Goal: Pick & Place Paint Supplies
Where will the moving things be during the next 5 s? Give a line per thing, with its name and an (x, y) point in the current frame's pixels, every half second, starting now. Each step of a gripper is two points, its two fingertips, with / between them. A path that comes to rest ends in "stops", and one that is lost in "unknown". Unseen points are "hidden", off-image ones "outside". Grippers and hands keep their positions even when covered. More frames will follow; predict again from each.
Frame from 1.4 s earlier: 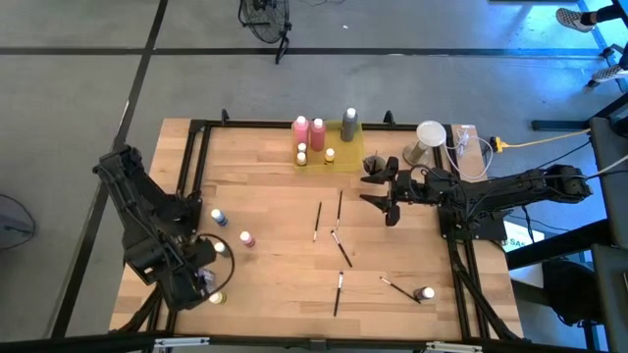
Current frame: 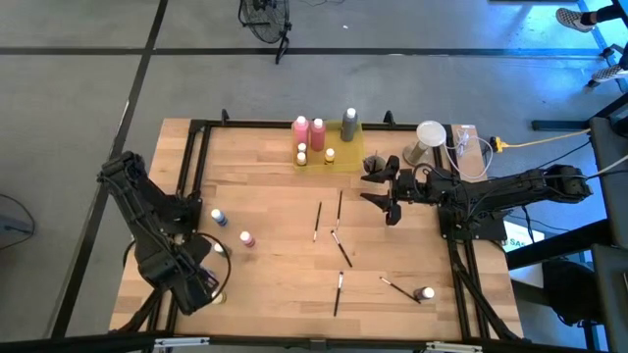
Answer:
robot's left gripper: (181, 268)/(195, 278) (183, 264)/(197, 274) (186, 265)/(200, 274) (181, 266)/(196, 275) (180, 265)/(194, 273) (184, 265)/(198, 273) (186, 266)/(199, 273) (189, 269)/(200, 275) (190, 270)/(197, 274) (185, 270)/(193, 274) (194, 271)/(202, 275)
robot's right gripper: (360, 194)/(361, 178) (360, 195)/(360, 179) (360, 196)/(360, 180) (360, 197)/(360, 181) (360, 197)/(360, 181) (360, 196)/(360, 180) (360, 197)/(360, 181) (360, 197)/(360, 181) (361, 201)/(360, 185) (361, 204)/(359, 188) (362, 209)/(359, 192)

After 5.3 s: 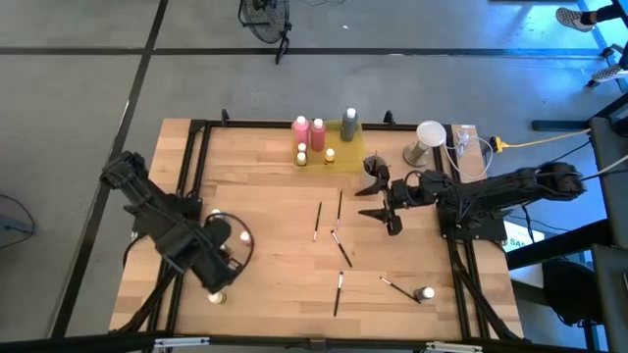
purple paint bottle: hidden hidden (275, 232) (298, 220) (328, 204) (330, 206) (333, 205) (344, 196) (365, 181) (360, 187) (355, 193)
small pink paint bottle: (247, 239) hidden hidden hidden (251, 218) stops
robot's left gripper: (213, 256)/(220, 261) (244, 233)/(250, 239) (258, 226)/(263, 232) (292, 201)/(296, 207) (315, 195)/(318, 202) (318, 198)/(321, 205) (319, 195)/(324, 206) (321, 191)/(325, 204) (305, 170)/(310, 182) (345, 187)/(346, 201) (346, 191)/(346, 204)
robot's right gripper: (358, 211)/(355, 195) (351, 218)/(347, 201) (348, 213)/(346, 196) (346, 212)/(344, 195) (332, 215)/(332, 195) (324, 219)/(324, 199) (325, 215)/(325, 205) (338, 201)/(339, 192) (363, 182)/(366, 172) (361, 196)/(361, 184) (350, 199)/(350, 187)

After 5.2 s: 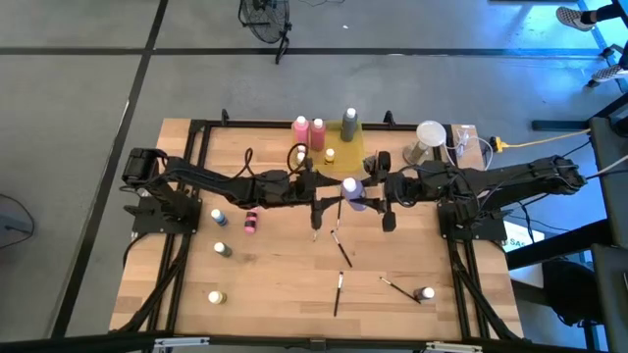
robot's left gripper: (344, 182)/(346, 195) (345, 188)/(346, 203) (346, 190)/(346, 213) (351, 185)/(354, 207) (352, 184)/(356, 207) (353, 186)/(356, 208) (353, 187)/(356, 207) (354, 191)/(355, 205) (352, 194)/(354, 207) stops

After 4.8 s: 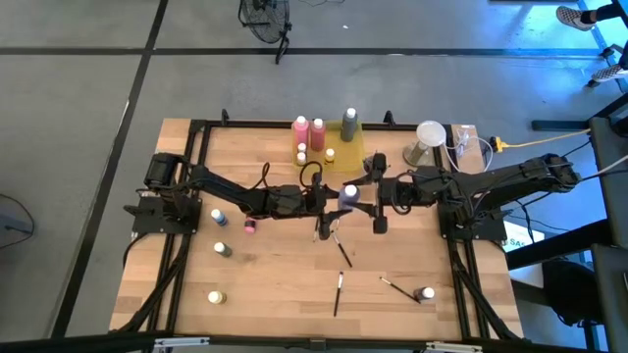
purple paint bottle: (348, 198) (348, 197) (348, 197) (353, 186) (366, 160) (369, 143) (358, 138) (347, 132) (344, 134) (341, 136) (341, 138)
robot's left gripper: (350, 196)/(352, 209) (350, 197)/(352, 210) (344, 189)/(350, 206) (333, 183)/(341, 199) (320, 187)/(325, 200) (305, 187)/(310, 198) (292, 202)/(297, 217) (288, 208)/(294, 221) (298, 218)/(301, 233) stops
robot's right gripper: (343, 202)/(343, 185) (343, 199)/(343, 189) (342, 197)/(343, 187) (348, 182)/(350, 174) (380, 136)/(385, 128) (356, 126)/(356, 119) (344, 120)/(345, 112) (346, 121)/(348, 114) (342, 122)/(344, 115) (338, 124)/(340, 118) (337, 129)/(338, 123)

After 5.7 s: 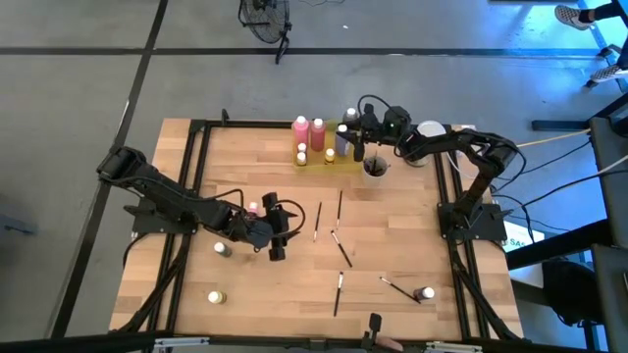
robot's left gripper: (298, 216)/(300, 231) (298, 223)/(299, 238) (299, 226)/(299, 241) (299, 229)/(299, 244) (299, 229)/(300, 244) (298, 222)/(302, 235) (298, 223)/(302, 236) (294, 233)/(297, 247) (294, 233)/(297, 247) (294, 222)/(299, 236) (295, 224)/(298, 238)
robot's right gripper: (337, 131)/(339, 125) (336, 133)/(338, 127) (334, 135)/(337, 128) (334, 136)/(337, 126) (335, 130)/(339, 118) (337, 137)/(339, 124) (365, 203)/(353, 192) (370, 226)/(361, 212) (381, 249)/(378, 233) (386, 269)/(386, 254) (382, 281)/(384, 266)

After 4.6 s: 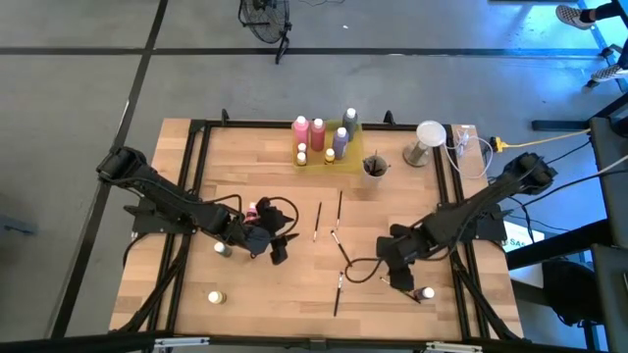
robot's right gripper: (388, 274)/(388, 259) (381, 281)/(383, 267) (380, 283)/(382, 269) (378, 280)/(382, 267) (378, 281)/(382, 268) (378, 282)/(383, 270) (381, 284)/(386, 273) (384, 284)/(386, 278) (384, 282)/(384, 281) (373, 287)/(373, 287) (354, 295)/(354, 295)

